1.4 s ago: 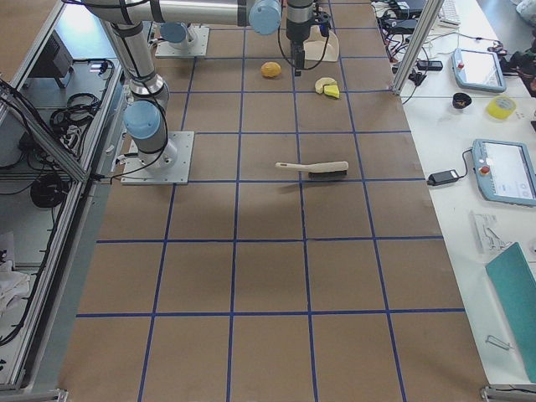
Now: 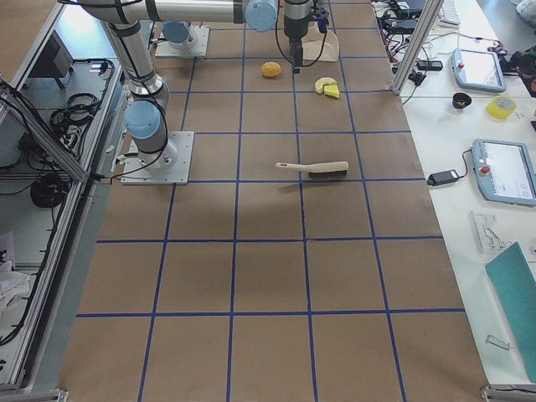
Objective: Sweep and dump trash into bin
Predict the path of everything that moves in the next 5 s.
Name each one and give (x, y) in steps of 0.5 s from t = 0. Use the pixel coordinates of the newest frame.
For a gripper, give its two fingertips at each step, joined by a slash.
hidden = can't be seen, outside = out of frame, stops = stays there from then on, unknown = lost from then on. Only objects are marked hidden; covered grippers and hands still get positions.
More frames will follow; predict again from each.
robot's left gripper: outside outside outside outside/(314, 1) (308, 2)/(326, 1) (313, 9)/(330, 8) (311, 14)/(327, 15) (307, 16)/(323, 18) (314, 19)/(323, 20) stops
robot's right gripper: (294, 57)/(296, 74) (294, 58)/(297, 74) (295, 59)/(298, 75) (296, 61)/(299, 77) (298, 71)/(302, 88) (297, 95)/(302, 113) (295, 118)/(299, 135) (293, 128)/(297, 146) (292, 140)/(296, 157) (290, 149)/(295, 167) (286, 151)/(290, 169)

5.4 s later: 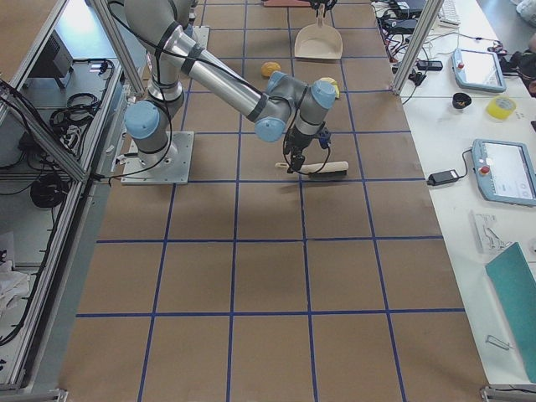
beige hand brush with black bristles: (317, 168) (317, 168) (316, 168) (315, 168) (318, 156) (323, 139) (321, 125) (318, 110) (316, 96) (314, 88) (312, 80)
beige dustpan: (318, 41) (322, 42) (326, 44) (327, 50) (331, 54) (338, 56) (333, 59) (329, 62) (325, 64) (325, 67) (324, 69)
yellow sponge piece: (332, 91) (332, 91) (332, 91) (332, 91) (332, 91) (332, 91) (331, 90) (331, 90) (331, 89) (328, 82) (325, 75)
pale curved bread piece: (324, 84) (324, 84) (324, 84) (324, 84) (324, 84) (324, 84) (324, 84) (323, 84) (322, 84) (321, 78) (319, 72)
robot's left gripper: (318, 17)/(324, 17) (320, 13)/(327, 14) (323, 17)/(329, 17) (323, 22)/(330, 22) (327, 24)/(334, 24) (330, 28)/(336, 27) (327, 32)/(334, 31) (319, 38)/(326, 38) stops
robot's right gripper: (285, 156)/(289, 174) (283, 159)/(285, 176) (287, 165)/(288, 175) (287, 168)/(288, 173) (290, 163)/(290, 168) (296, 140)/(297, 144) (293, 121)/(293, 125) (290, 105)/(290, 109) (292, 91)/(291, 95) (291, 85)/(290, 89) (287, 75)/(286, 79)

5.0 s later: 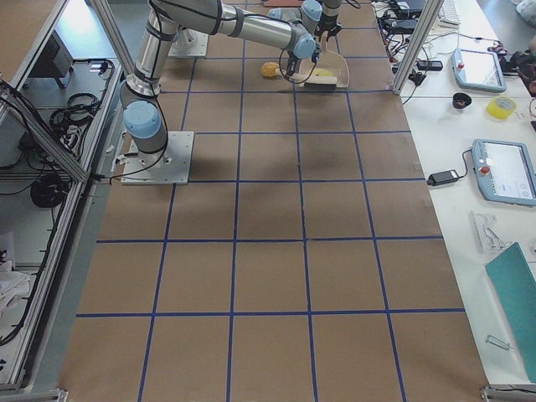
beige hand brush with black bristles: (312, 80) (310, 75) (306, 72) (301, 71) (295, 69) (282, 69) (272, 71) (263, 75) (256, 78) (256, 77) (257, 74)
beige dustpan: (324, 69) (324, 71) (325, 68) (329, 57) (331, 46) (313, 41) (299, 39) (289, 41) (281, 43) (280, 48) (280, 52)
yellow sponge piece: (325, 75) (323, 72) (323, 67) (328, 59) (330, 50) (312, 44) (298, 41) (289, 42) (281, 45) (280, 50) (281, 53)
pale curved bread piece: (319, 72) (318, 70) (317, 66) (320, 57) (320, 48) (303, 40) (289, 37) (280, 39) (273, 41) (271, 46) (272, 50)
robot's left gripper: (320, 41)/(327, 42) (323, 46)/(329, 47) (324, 47)/(330, 47) (326, 43)/(333, 44) (326, 24)/(332, 24) (312, 15)/(319, 16) (294, 13)/(300, 14) (282, 15)/(288, 15) (277, 17)/(283, 17) (276, 20)/(282, 20) (274, 27)/(281, 27)
robot's right gripper: (287, 75)/(286, 79) (284, 67)/(284, 71) (281, 64)/(281, 67) (278, 64)/(278, 67) (270, 65)/(270, 68) (258, 58)/(258, 61) (247, 61)/(246, 65) (238, 67)/(236, 69) stops

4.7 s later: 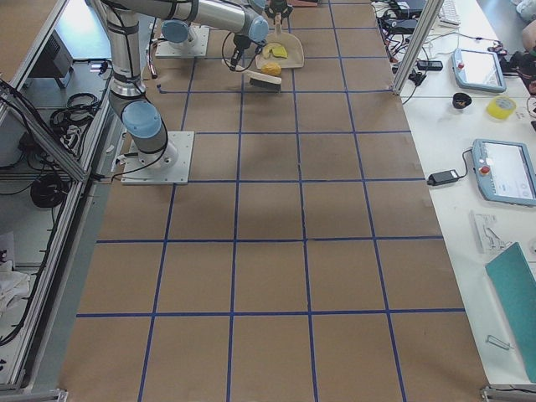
beige hand brush with black bristles: (256, 77) (258, 71) (261, 66) (263, 61) (267, 64) (277, 70) (290, 84) (305, 108) (321, 131) (331, 149) (332, 157)
beige dustpan: (280, 50) (280, 54) (280, 58) (281, 61) (285, 60) (295, 50) (299, 38) (299, 24) (298, 9) (297, 1) hidden
orange bread roll: (271, 70) (274, 66) (277, 62) (280, 60) (284, 60) (297, 52) (303, 47) hidden hidden hidden hidden
yellow sponge piece: (280, 52) (282, 55) (285, 57) (288, 60) (293, 60) (296, 54) (298, 51) hidden hidden hidden hidden
pale curved bread piece: (271, 49) (272, 52) (274, 55) (277, 57) (281, 58) hidden hidden hidden hidden hidden hidden
robot's left gripper: (275, 24)/(281, 24) (274, 29)/(280, 29) (275, 32)/(281, 32) (277, 37)/(284, 37) (282, 39)/(288, 39) (287, 37)/(294, 36) (295, 19)/(302, 19) (299, 7)/(306, 6) outside outside outside
robot's right gripper: (234, 68)/(232, 71) (236, 66)/(234, 68) (237, 57)/(236, 60) (240, 54)/(238, 56) (241, 57)/(240, 59) (247, 60)/(246, 62) (263, 74)/(263, 77) (280, 99)/(281, 104) (295, 130)/(296, 135) (304, 150)/(305, 154) (303, 153)/(303, 158)

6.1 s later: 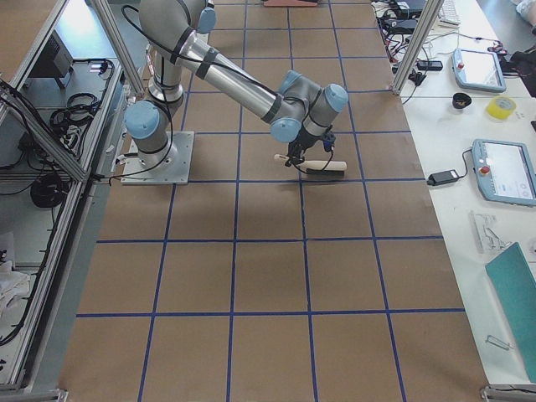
robot's left gripper: outside outside outside outside outside outside outside outside outside outside (328, 5)/(334, 5)
robot's right gripper: (286, 161)/(286, 166) (287, 163)/(287, 168) (290, 161)/(291, 170) (292, 159)/(292, 171) (305, 146)/(306, 163) (308, 119)/(309, 135) (302, 88)/(303, 104) (299, 72)/(300, 88) (298, 65)/(300, 81) stops

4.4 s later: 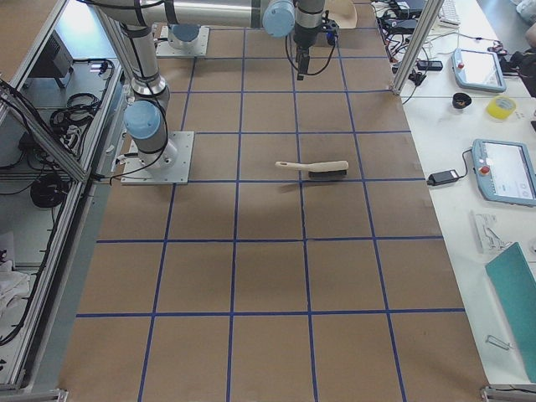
beige dustpan: (337, 13) (332, 22) (328, 31) (324, 39) (320, 44) stops
robot's left gripper: outside (328, 4)/(334, 3) (324, 10)/(329, 10) (317, 16)/(323, 16) (314, 22)/(320, 22) (313, 21)/(319, 21) (312, 22)/(318, 22) (312, 20)/(319, 20) (312, 14)/(325, 13) outside outside

